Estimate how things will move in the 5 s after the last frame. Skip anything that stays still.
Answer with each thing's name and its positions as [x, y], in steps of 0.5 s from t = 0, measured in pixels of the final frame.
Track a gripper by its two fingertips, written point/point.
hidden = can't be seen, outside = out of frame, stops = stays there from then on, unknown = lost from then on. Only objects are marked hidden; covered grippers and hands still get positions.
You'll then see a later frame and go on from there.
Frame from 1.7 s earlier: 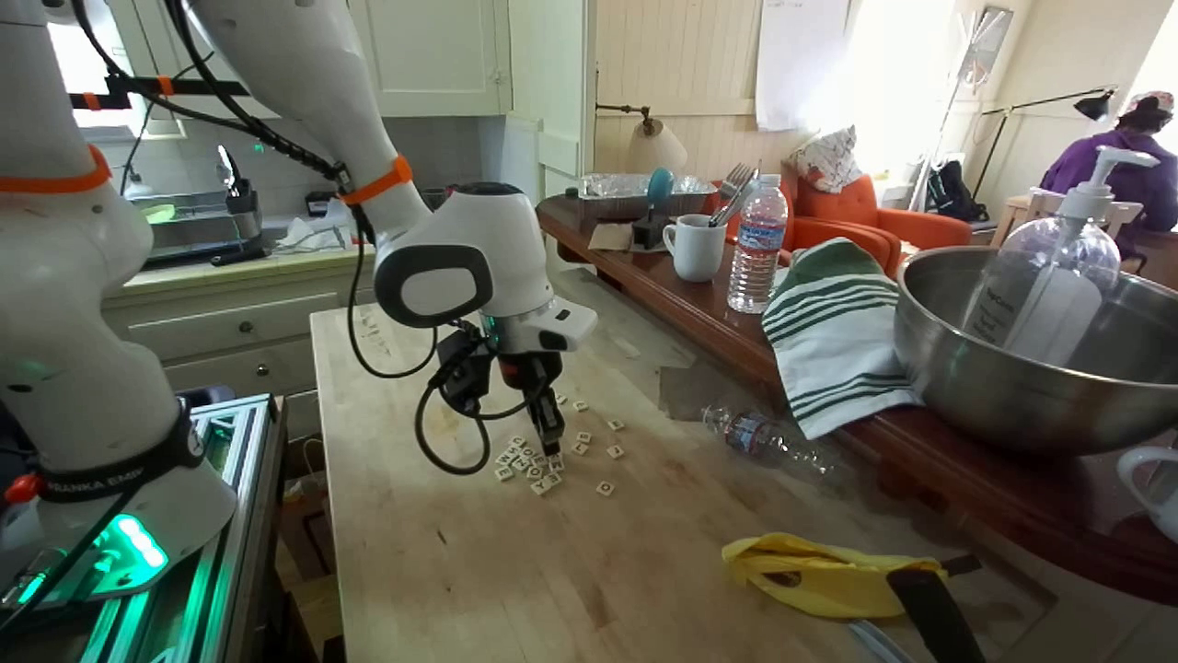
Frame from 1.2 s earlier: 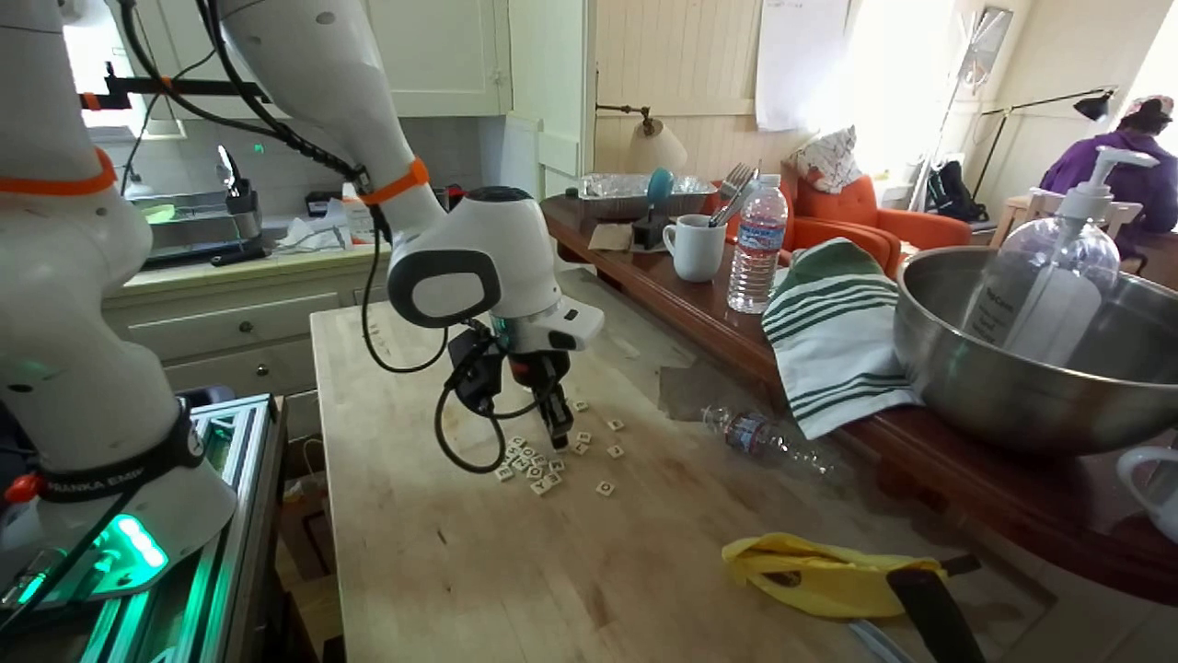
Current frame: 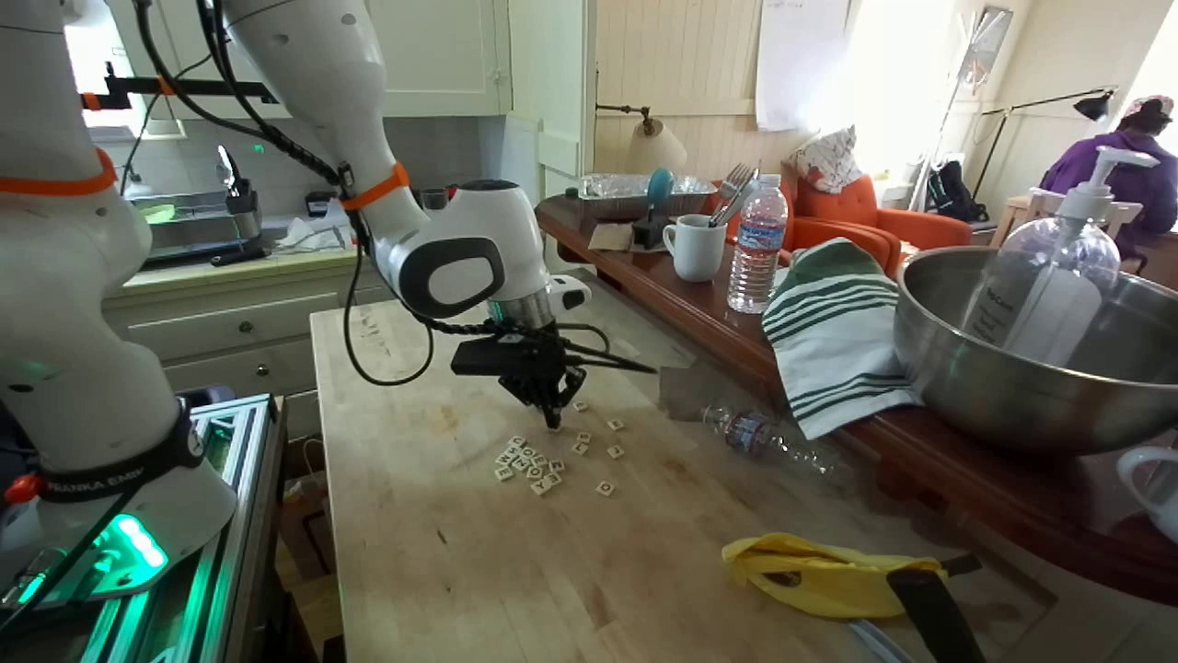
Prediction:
cream letter tile: [554, 429] [553, 426] [552, 422] [553, 424] [554, 424] [553, 423] [557, 421] [568, 410] [579, 398] stops
gripper: [555, 423]/[555, 423] [552, 419]/[552, 419] [555, 415]/[554, 415] [552, 426]/[551, 426] [556, 417]/[556, 417] [553, 418]/[553, 417] [553, 418]/[553, 418] [563, 414]/[562, 413] [585, 403]/[585, 402] [595, 387]/[595, 387] [588, 382]/[587, 382]

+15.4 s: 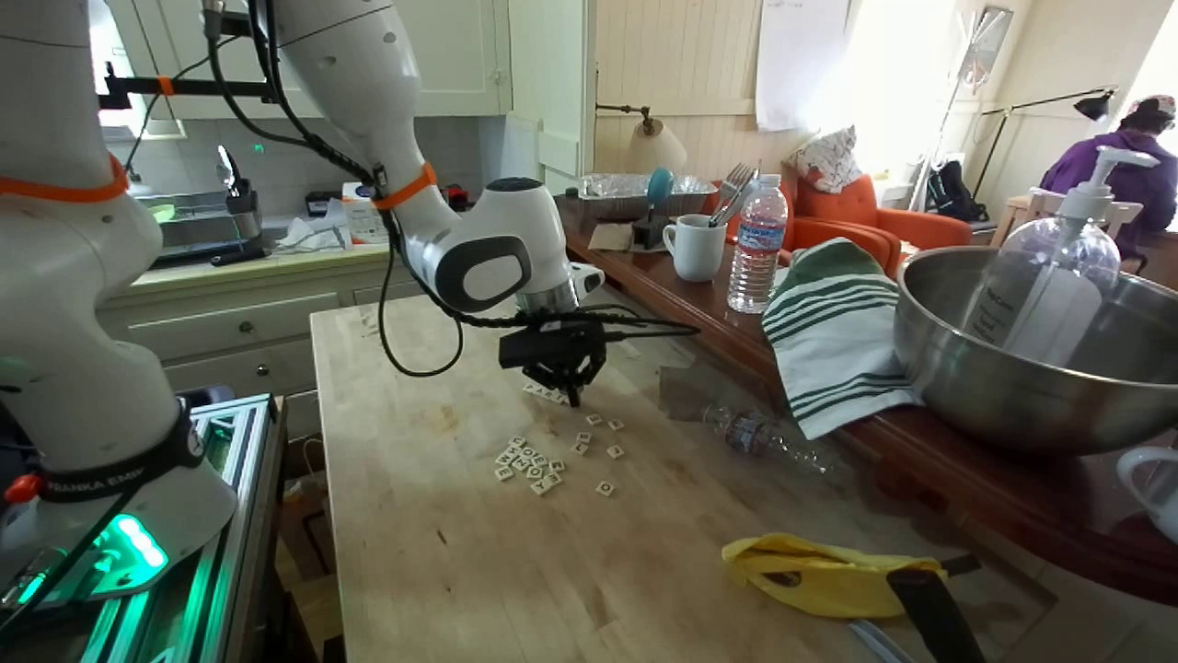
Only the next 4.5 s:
gripper: [576, 402]/[576, 402] [576, 402]/[575, 402] [576, 402]/[575, 402] [575, 403]/[574, 403] [575, 403]/[574, 403] [574, 403]/[573, 403] [571, 404]/[571, 404] [571, 401]/[571, 401] [565, 388]/[557, 389] [561, 382]/[524, 378]

